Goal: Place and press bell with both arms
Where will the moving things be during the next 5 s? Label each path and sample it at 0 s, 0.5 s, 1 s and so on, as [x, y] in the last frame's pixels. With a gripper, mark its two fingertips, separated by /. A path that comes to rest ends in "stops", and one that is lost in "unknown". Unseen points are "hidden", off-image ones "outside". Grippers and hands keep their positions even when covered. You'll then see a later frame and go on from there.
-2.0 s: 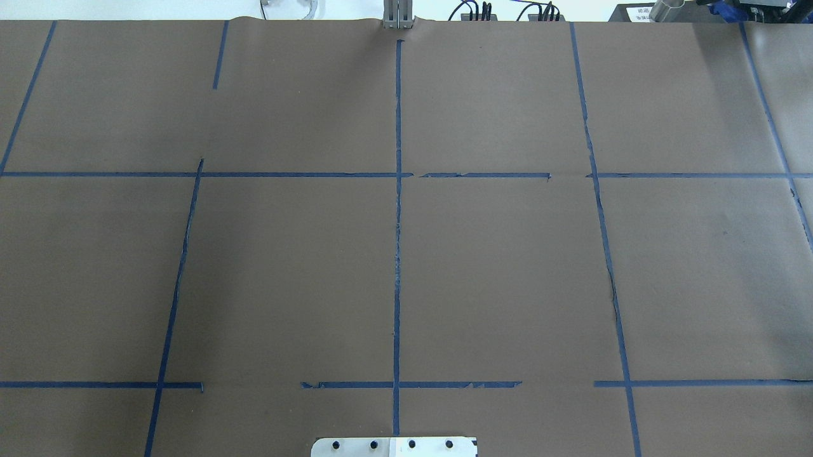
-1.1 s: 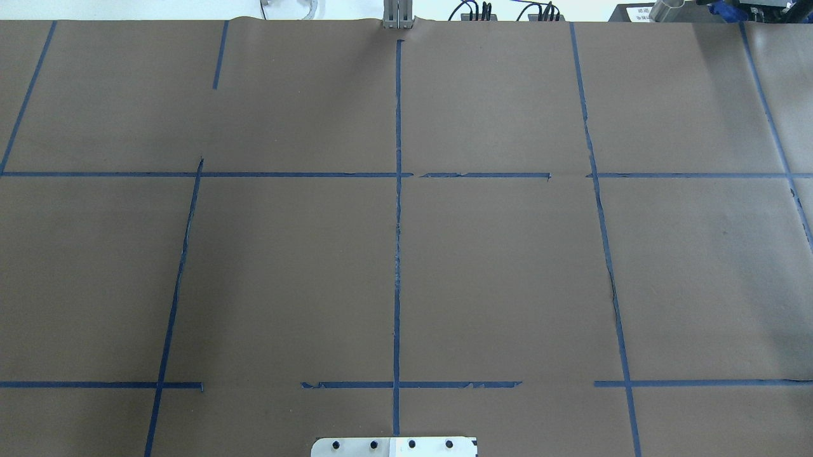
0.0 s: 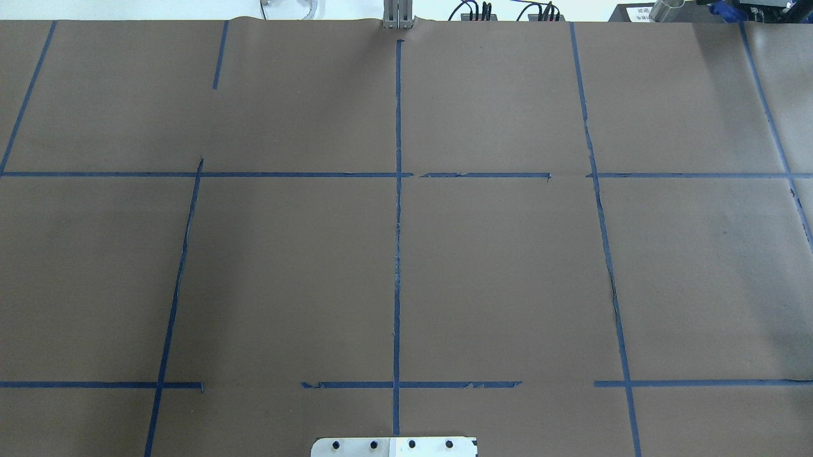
blue call bell: hidden hidden hidden hidden hidden hidden hidden hidden [99, 304] [214, 249] [280, 228]
robot's left gripper: outside outside outside outside outside outside outside outside [92, 305]/[117, 300] [217, 239]/[247, 230] [309, 201]/[339, 192]

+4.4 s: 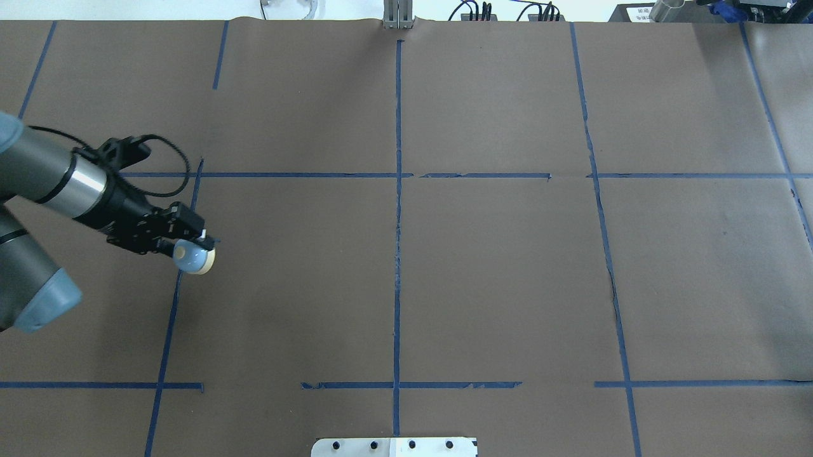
blue call bell: [194, 255] [261, 234] [327, 213] [393, 192] [399, 195] [399, 199] stops
robot's left gripper: [184, 256]/[212, 247] [282, 211]/[312, 203] [361, 194]/[392, 185] [387, 195]/[416, 188] [384, 197]/[413, 190] [381, 199]/[412, 191] [382, 194]/[426, 183] [365, 183]/[413, 170] [266, 185]/[315, 170] [137, 186]/[188, 176] [31, 183]/[84, 188]
robot's right gripper: outside outside outside outside outside outside outside [730, 181]/[773, 173] [551, 160]/[597, 164] [441, 163]/[487, 172] [397, 164]/[438, 175]

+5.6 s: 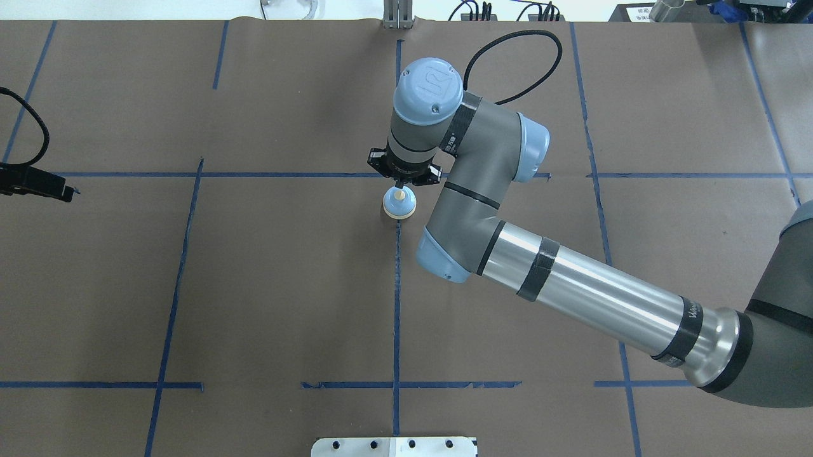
robot's left gripper: [14, 189]/[69, 195] [12, 191]/[66, 197] [11, 192]/[65, 198] [10, 192]/[65, 198] [8, 194]/[63, 200] [7, 194]/[62, 200] [8, 195]/[63, 200] [4, 200]/[58, 207] outside outside outside
robot's right gripper: [400, 184]/[400, 184] [396, 190]/[396, 190] [397, 196]/[397, 196] [399, 195]/[399, 195] [400, 200]/[400, 200] [399, 193]/[399, 193] [475, 181]/[476, 181] [604, 183]/[629, 185] [779, 174]/outside outside outside

